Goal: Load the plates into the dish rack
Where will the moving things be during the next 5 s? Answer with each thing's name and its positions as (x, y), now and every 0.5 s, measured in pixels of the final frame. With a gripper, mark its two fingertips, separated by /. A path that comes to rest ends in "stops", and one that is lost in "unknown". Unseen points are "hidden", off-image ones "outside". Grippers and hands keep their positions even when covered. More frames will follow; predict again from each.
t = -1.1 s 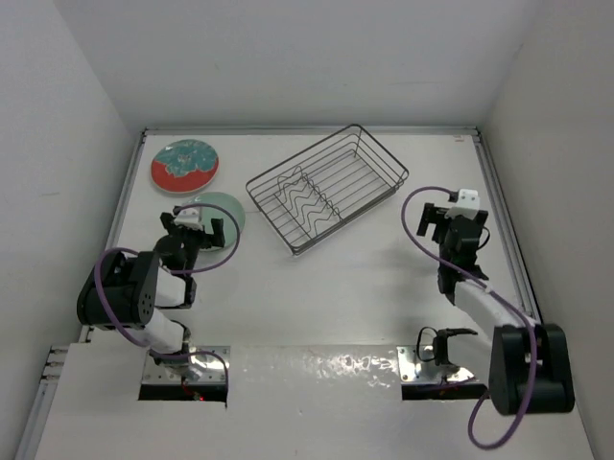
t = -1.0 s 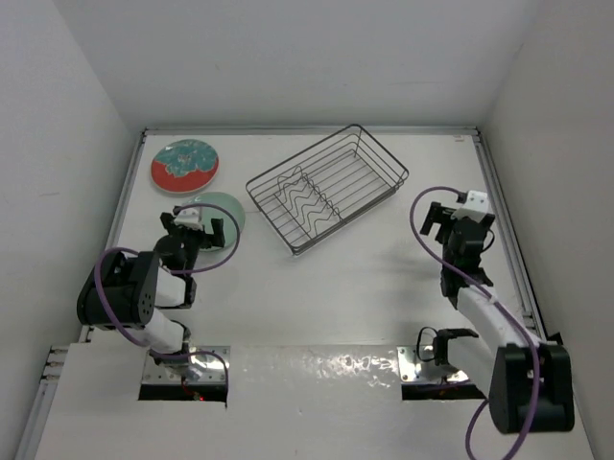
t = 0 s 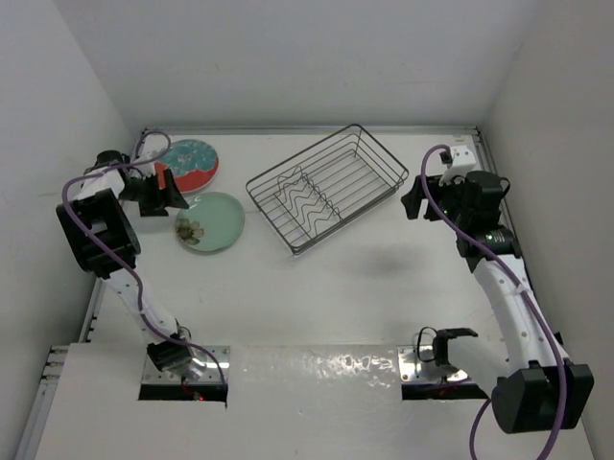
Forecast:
green plate with flower: (210, 221) (211, 222) (206, 207) (208, 155) (264, 124) (302, 153) (308, 179) (307, 192) stops
robot's left gripper: (169, 213)/(187, 207) (182, 222)/(188, 220) (176, 204)/(176, 204) (177, 135)/(177, 135) (261, 83)/(261, 83) (289, 131)/(289, 131) (301, 148)/(301, 148) (302, 164)/(303, 165) (276, 100)/(301, 120) (129, 156)/(142, 150) (152, 183)/(165, 175)
robot's right gripper: (403, 197)/(429, 193) (387, 205)/(413, 198) (385, 199)/(411, 192) (383, 190)/(409, 183) (382, 191)/(407, 184) (387, 198)/(413, 192) (390, 203)/(417, 197) (393, 205)/(421, 198) (392, 207)/(421, 200) (388, 207)/(415, 201) (380, 200)/(406, 195)

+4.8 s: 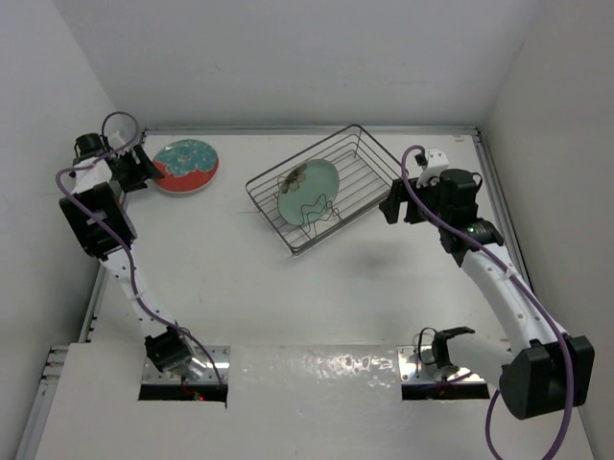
red and teal plate: (184, 166) (192, 167) (184, 156) (189, 141) (197, 116) (243, 135) (276, 156) (284, 168) (292, 171) (295, 177) (298, 179)
robot's left gripper: (148, 185)/(161, 176) (162, 180)/(165, 178) (169, 170)/(170, 170) (160, 114)/(161, 114) (167, 69)/(167, 69) (258, 102)/(258, 103) (269, 125)/(269, 126) (283, 135)/(283, 135) (294, 138)/(294, 138) (298, 150)/(298, 150) (294, 145)/(301, 152)
robot's right gripper: (381, 204)/(407, 199) (379, 189)/(405, 184) (378, 182)/(404, 177) (380, 183)/(406, 177) (380, 189)/(407, 182) (383, 193)/(410, 186) (389, 200)/(418, 193) (390, 200)/(420, 193) (390, 201)/(420, 193) (390, 204)/(421, 195) (392, 206)/(423, 197)

